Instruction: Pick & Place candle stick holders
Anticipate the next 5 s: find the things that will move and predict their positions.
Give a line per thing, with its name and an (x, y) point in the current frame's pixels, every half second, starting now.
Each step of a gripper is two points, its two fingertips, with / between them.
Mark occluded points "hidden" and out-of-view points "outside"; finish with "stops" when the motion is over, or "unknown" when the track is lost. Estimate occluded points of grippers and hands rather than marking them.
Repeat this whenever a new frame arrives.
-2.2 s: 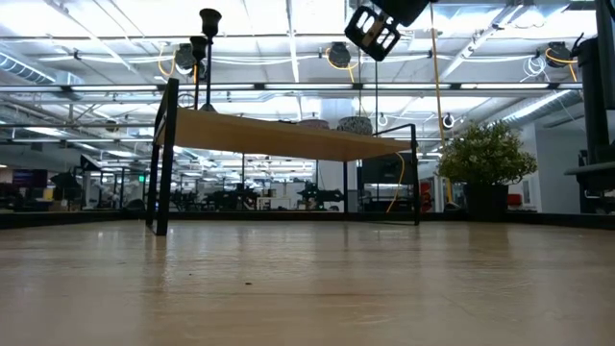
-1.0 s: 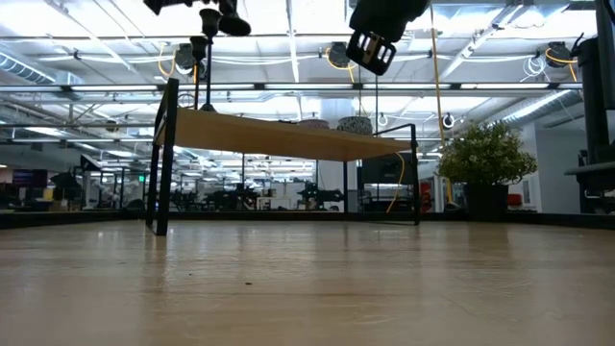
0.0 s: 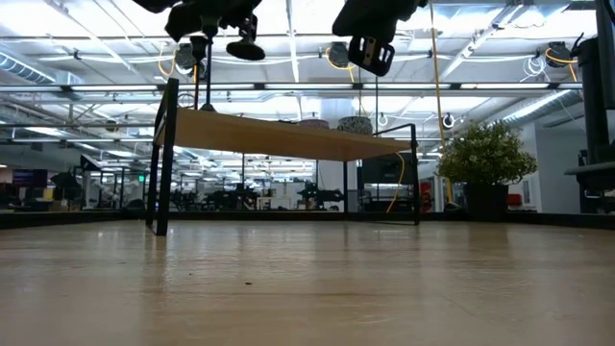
black candlestick holder: (251, 14) (258, 20) (253, 12) (240, 26) (253, 37) (259, 43) (264, 55) (268, 68) (273, 81) (280, 79) (284, 78)
robot's left gripper: outside (270, 6)/(270, 5) outside (245, 6)/(244, 5) (259, 20)/(258, 19) (266, 28)/(265, 27) (273, 44)/(272, 43) (274, 41)/(274, 41) (281, 69)/(280, 69) (291, 69)/(290, 68) (295, 64)/(294, 63)
robot's right gripper: (336, 31)/(336, 31) (336, 32)/(336, 32) (337, 32)/(337, 32) (329, 23)/(329, 23) (323, 28)/(323, 28) (321, 31)/(321, 31) (319, 33)/(319, 33) (313, 26)/(313, 26) (310, 26)/(310, 26) stops

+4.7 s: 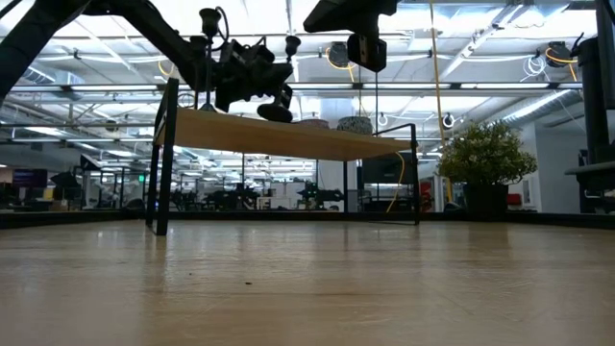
black candlestick holder: (283, 79) (284, 78) (284, 77) (284, 78) (281, 84) (277, 84) (274, 79) (273, 78) (273, 80) (274, 83) (272, 86)
robot's left gripper: (292, 67)/(291, 66) (296, 63)/(295, 62) (297, 62)/(296, 61) (297, 67)/(296, 66) (295, 72)/(294, 71) (289, 73)/(288, 72) (285, 66)/(284, 65) (283, 66)/(281, 65) (283, 65)/(282, 64) (286, 76)/(284, 74) (287, 80)/(283, 75)

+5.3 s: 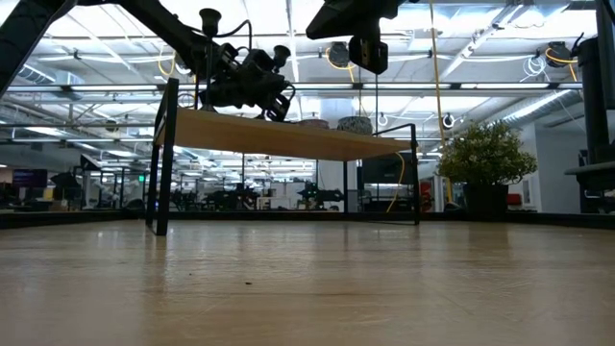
black candlestick holder: (269, 87) (268, 89) (268, 89) (265, 89) (264, 88) (264, 87) (265, 86) (262, 86) (260, 86) stops
robot's left gripper: (287, 80)/(283, 76) (289, 89)/(282, 82) (291, 95)/(282, 83) (290, 94)/(281, 81) (290, 97)/(282, 82) (289, 95)/(282, 81) (287, 95)/(281, 81) (286, 100)/(281, 87) (282, 108)/(277, 89) (279, 96)/(273, 76) (275, 83)/(270, 65)

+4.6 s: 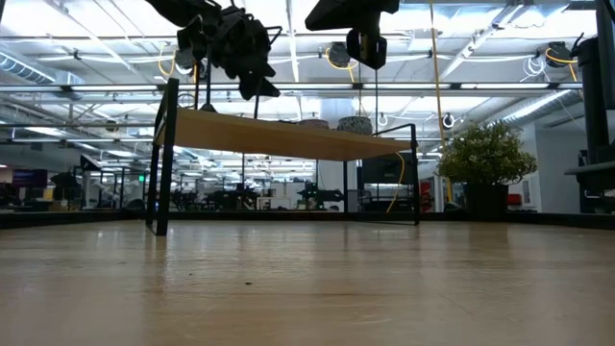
black candlestick holder: (258, 86) (256, 85) (256, 85) (256, 85) (256, 85) (256, 85) (253, 82) (250, 77) stops
robot's left gripper: (278, 95)/(273, 75) (274, 81)/(269, 63) (274, 74)/(270, 56) (273, 71)/(270, 53) (267, 65)/(265, 48) (267, 63)/(265, 50) (267, 61)/(266, 53) (265, 50)/(263, 40) (258, 52)/(256, 42) (255, 56)/(253, 46) (253, 58)/(251, 47)

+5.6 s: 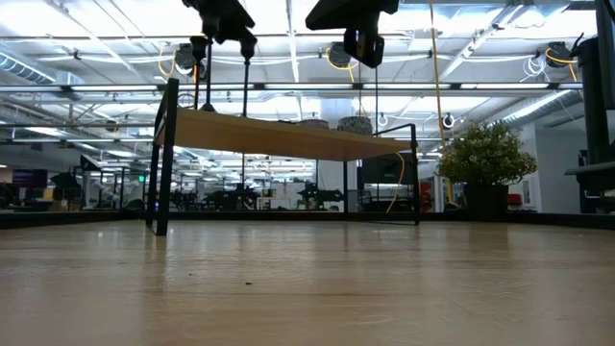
robot's left gripper: (255, 44)/(252, 29) outside outside outside outside outside outside outside (125, 10)/outside (126, 46)/(94, 12) (129, 46)/(98, 16)
robot's right gripper: (311, 24)/(311, 24) (313, 20)/(313, 20) outside outside (476, 2)/(476, 2) (487, 8)/(487, 8) (486, 11)/(486, 11) (488, 14)/(488, 14) (488, 17)/(488, 17) (484, 41)/(484, 41) (502, 38)/(502, 38)

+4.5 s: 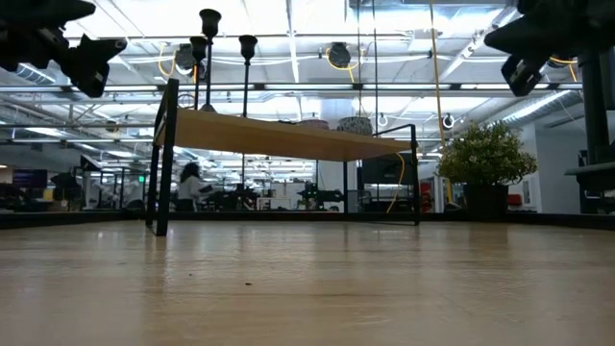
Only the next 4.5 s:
robot's left gripper: (126, 46)/(94, 12) (129, 46)/(98, 16) (136, 66)/(106, 38) (136, 78)/(108, 49) (136, 73)/(109, 44) stops
robot's right gripper: (484, 41)/(484, 41) (502, 38)/(502, 38) (491, 85)/(491, 85) (493, 101)/(493, 101) (489, 74)/(489, 74) (488, 62)/(488, 62) stops

